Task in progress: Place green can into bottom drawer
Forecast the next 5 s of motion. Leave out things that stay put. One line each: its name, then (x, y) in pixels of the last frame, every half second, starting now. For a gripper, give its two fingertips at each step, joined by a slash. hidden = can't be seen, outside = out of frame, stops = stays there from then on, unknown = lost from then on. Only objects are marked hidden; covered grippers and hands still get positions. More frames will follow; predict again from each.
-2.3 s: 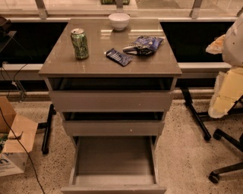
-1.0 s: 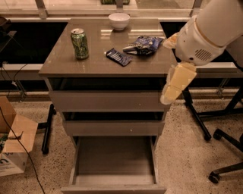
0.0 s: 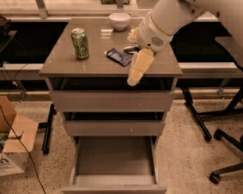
green can: (80, 44) (80, 44) (80, 44) (80, 44) (80, 44) (80, 44) (80, 44) (80, 44) (80, 44) (78, 44) (74, 45)
robot gripper: (131, 83)/(129, 38) (126, 80)/(125, 39) (122, 80)/(122, 40) (115, 76)/(115, 39) (108, 71)/(109, 37) (102, 67)/(104, 36) (95, 64)/(98, 34) (89, 63)/(91, 33) (84, 62)/(86, 31) (78, 62)/(80, 31) (73, 63)/(75, 32)

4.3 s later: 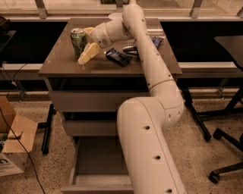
green can: (80, 44) (75, 45) (71, 46) (67, 47) (69, 46) (73, 45) (83, 46) (95, 45) (106, 39) (120, 30) (123, 51)
robot gripper: (80, 62)/(82, 31) (75, 63)/(77, 32) (69, 61)/(72, 35) (64, 57)/(67, 39) (65, 55)/(68, 40) (71, 53)/(72, 39) (82, 54)/(82, 40) (95, 53)/(94, 39) (106, 47)/(104, 32) (118, 42)/(116, 25) (121, 63)/(120, 44)

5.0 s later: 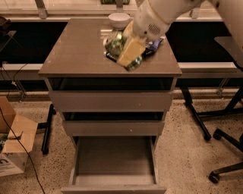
green can: (123, 51) (118, 63) (119, 81) (123, 103) (126, 117) (128, 124) (126, 127) (119, 140) (116, 150) (114, 159) (113, 167)
robot gripper: (121, 63)/(120, 44) (117, 75)/(116, 56) (118, 92)/(117, 75) (122, 113)/(120, 98) (124, 125)/(123, 111) (124, 132)/(125, 118) (122, 134)/(123, 121) (115, 146)/(116, 135) (111, 156)/(113, 145) (109, 164)/(111, 154) (108, 171)/(110, 161)

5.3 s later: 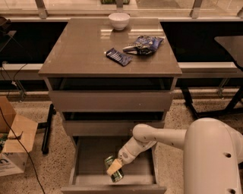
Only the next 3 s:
robot gripper: (109, 173)/(111, 164) (109, 172)/(111, 163) (109, 171)/(112, 161) (111, 169)/(114, 160) (112, 169)/(115, 161) (112, 170)/(115, 162) (113, 171)/(116, 164)

